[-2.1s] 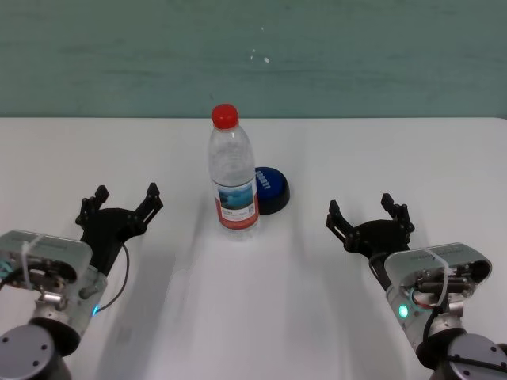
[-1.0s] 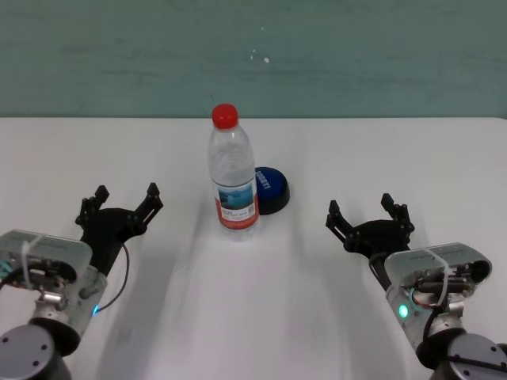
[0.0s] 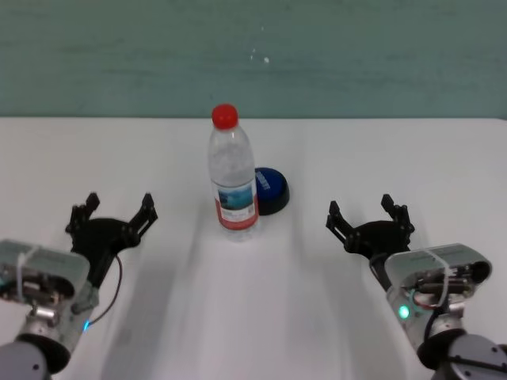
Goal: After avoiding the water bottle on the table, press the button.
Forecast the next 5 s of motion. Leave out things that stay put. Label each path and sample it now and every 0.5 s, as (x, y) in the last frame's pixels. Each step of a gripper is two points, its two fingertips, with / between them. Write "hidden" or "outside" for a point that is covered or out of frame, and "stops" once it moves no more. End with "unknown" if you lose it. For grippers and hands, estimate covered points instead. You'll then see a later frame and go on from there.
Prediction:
robot's left gripper: (82, 187)/(136, 196) (74, 201)/(131, 214) (94, 212)/(149, 232) (118, 218)/(170, 244) (128, 224)/(177, 255) (127, 232)/(176, 264) (121, 237)/(170, 269) (120, 236)/(169, 267) (120, 220)/(168, 254) (130, 192)/(174, 228) (140, 173)/(184, 207)

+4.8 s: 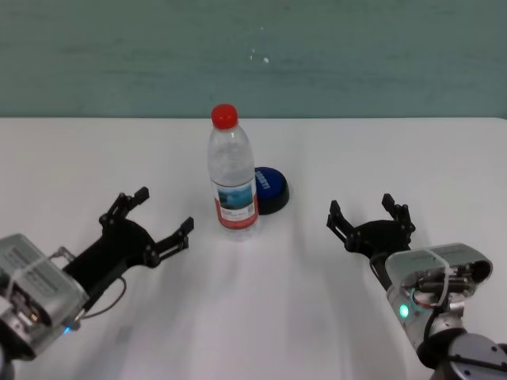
robot's left gripper: (136, 179)/(180, 214) (147, 168)/(189, 202) (159, 169)/(200, 202) (163, 174)/(203, 205) (165, 174)/(204, 206) (170, 173)/(209, 205) (174, 173)/(212, 205) (174, 173)/(213, 205) (175, 175)/(215, 210) (157, 187)/(200, 223) (122, 198)/(167, 235)

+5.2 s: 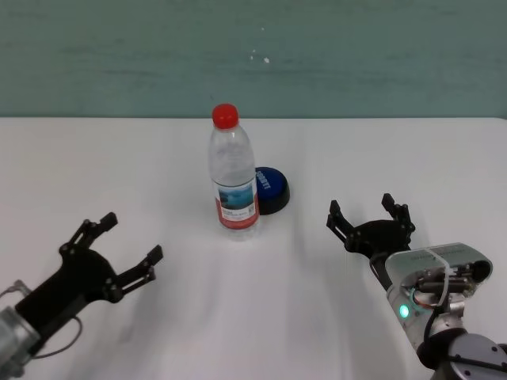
robot's left gripper: (107, 199)/(152, 236) (78, 185)/(124, 222) (76, 158)/(120, 192) (88, 139)/(131, 170) (100, 131)/(141, 160) (115, 126)/(155, 153) (136, 127)/(173, 153) (150, 129)/(186, 156) (164, 126)/(198, 153) (174, 125)/(207, 153) (175, 126)/(208, 153)

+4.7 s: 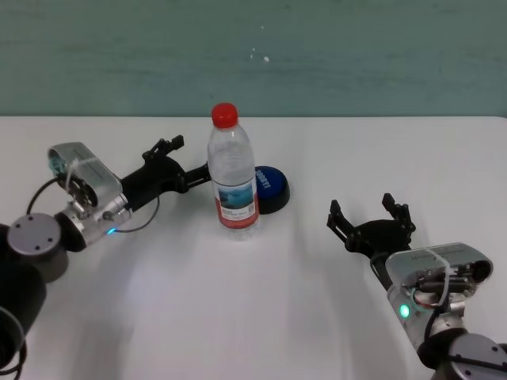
robot's left gripper: (175, 125)/(209, 153) (174, 126)/(208, 153) (162, 125)/(198, 151) (126, 127)/(167, 150) (90, 133)/(139, 156) (84, 141)/(136, 163) (108, 154)/(159, 178) (138, 170)/(187, 196) (156, 188)/(202, 217) (155, 193)/(202, 223) (148, 193)/(197, 221)

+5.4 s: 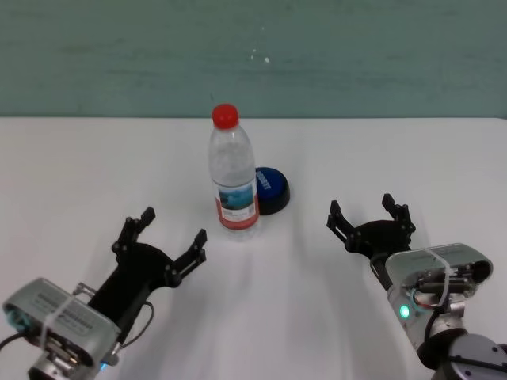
robot's right gripper: (333, 198)/(382, 192) (333, 198)/(382, 192) (333, 198)/(382, 192) (333, 198)/(382, 192) (333, 198)/(382, 192) (333, 198)/(382, 192) (332, 198)/(382, 192) (329, 194)/(378, 186) (321, 187)/(370, 173) (313, 197)/(360, 176) (313, 219)/(359, 193)

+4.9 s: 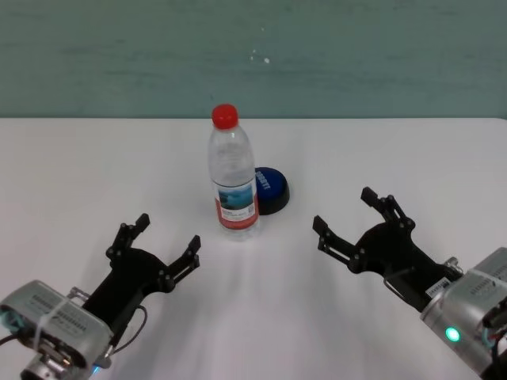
robot's right gripper: (313, 215)/(359, 189) (311, 233)/(354, 206) (302, 239)/(344, 213) (305, 235)/(348, 210) (323, 223)/(366, 199) (338, 215)/(380, 193) (345, 218)/(386, 197) (346, 214)/(388, 194) (343, 192)/(384, 172) (332, 171)/(373, 152) (325, 158)/(364, 139)

